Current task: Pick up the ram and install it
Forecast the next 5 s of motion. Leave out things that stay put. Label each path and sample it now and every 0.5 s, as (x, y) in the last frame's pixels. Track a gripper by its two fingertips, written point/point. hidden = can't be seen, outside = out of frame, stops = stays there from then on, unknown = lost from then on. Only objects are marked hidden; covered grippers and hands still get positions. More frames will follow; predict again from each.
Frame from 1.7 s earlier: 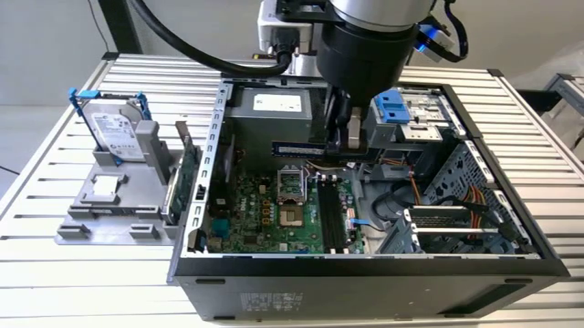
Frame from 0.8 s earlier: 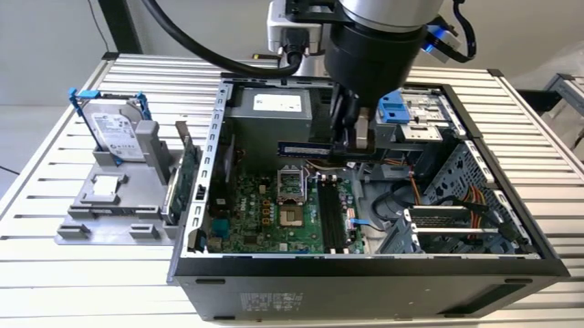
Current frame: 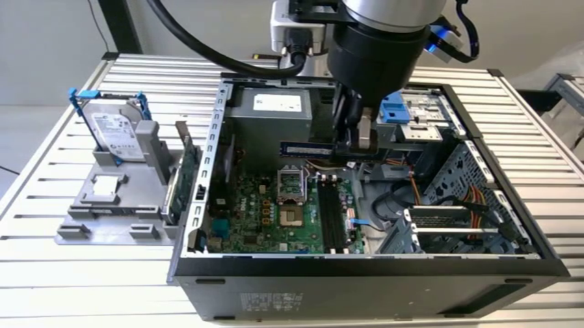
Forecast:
RAM stick: (333, 152) (335, 152) (336, 152) (336, 149) (336, 140) (337, 134) stops
gripper: (338, 158)/(338, 158) (339, 158)/(339, 158) (340, 158)/(340, 158) (340, 155)/(340, 155) (339, 147)/(339, 147) (340, 137)/(340, 137) stops

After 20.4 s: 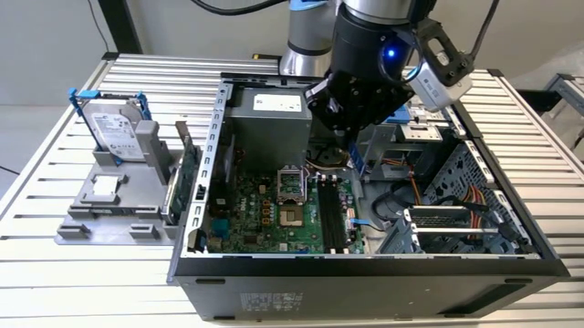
RAM stick: (346, 140) (346, 142) (345, 143) (345, 144) (345, 145) (344, 147) (344, 149) (343, 152) (343, 154) stops
gripper: (346, 145)/(346, 145) (345, 146)/(345, 146) (345, 147)/(345, 147) (345, 147)/(345, 147) (345, 149)/(345, 149) (344, 151)/(344, 151) (344, 152)/(344, 152) (343, 154)/(343, 154) (342, 157)/(342, 157) stops

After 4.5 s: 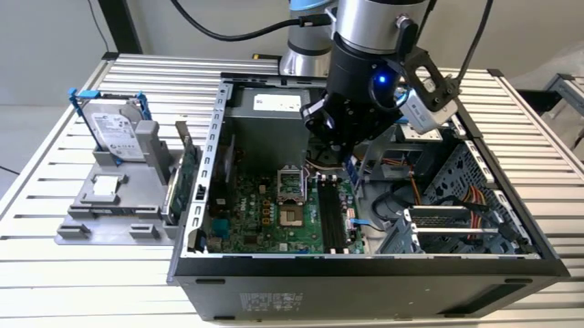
RAM stick: (342, 157) (342, 159) (342, 160) (342, 162) (342, 164) (342, 166) (344, 167) (345, 169) (347, 171) (348, 172) (349, 175)
gripper: (342, 158)/(342, 158) (342, 160)/(342, 160) (342, 162)/(342, 162) (342, 164)/(342, 164) (342, 165)/(342, 165) (343, 167)/(343, 167) (343, 169)/(343, 169) (346, 171)/(346, 171) (348, 173)/(348, 173) stops

